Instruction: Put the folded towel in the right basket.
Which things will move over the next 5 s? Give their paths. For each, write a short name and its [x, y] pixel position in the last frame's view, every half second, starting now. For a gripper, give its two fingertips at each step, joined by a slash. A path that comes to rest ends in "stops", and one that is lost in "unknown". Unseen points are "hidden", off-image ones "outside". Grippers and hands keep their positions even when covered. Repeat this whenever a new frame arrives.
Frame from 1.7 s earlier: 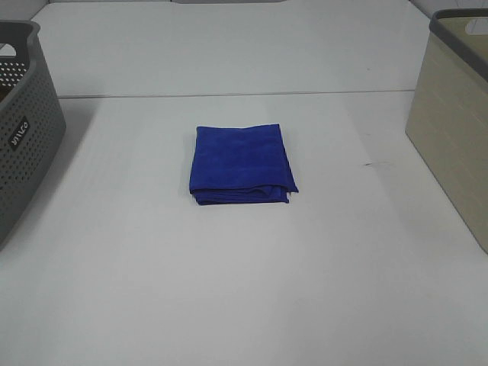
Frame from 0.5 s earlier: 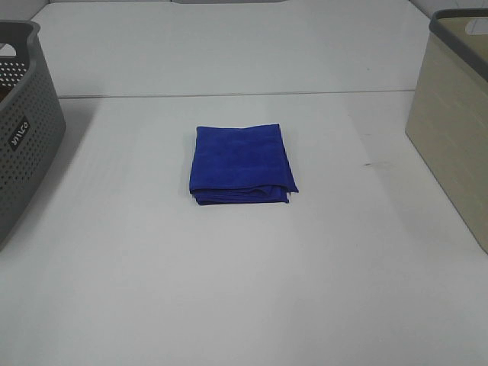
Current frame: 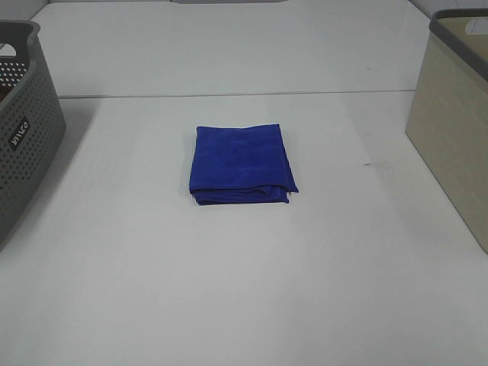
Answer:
folded blue towel: [242, 164] [242, 164] [242, 164] [242, 164] [242, 164] [242, 164] [242, 164] [242, 164] [209, 165] [202, 130] [223, 70]
black robot gripper: outside outside outside outside outside [296, 88]/[352, 110] [286, 122]/[336, 142] [277, 141]/[322, 162] [233, 160]/[263, 173] [216, 126]/[235, 133] [231, 50]/[245, 58]

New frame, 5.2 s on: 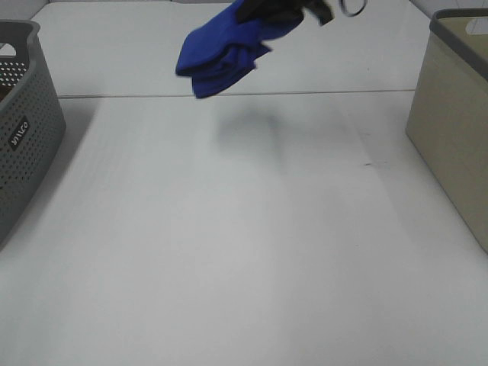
folded blue towel: [232, 46] [474, 9] hidden hidden hidden hidden hidden hidden hidden hidden hidden

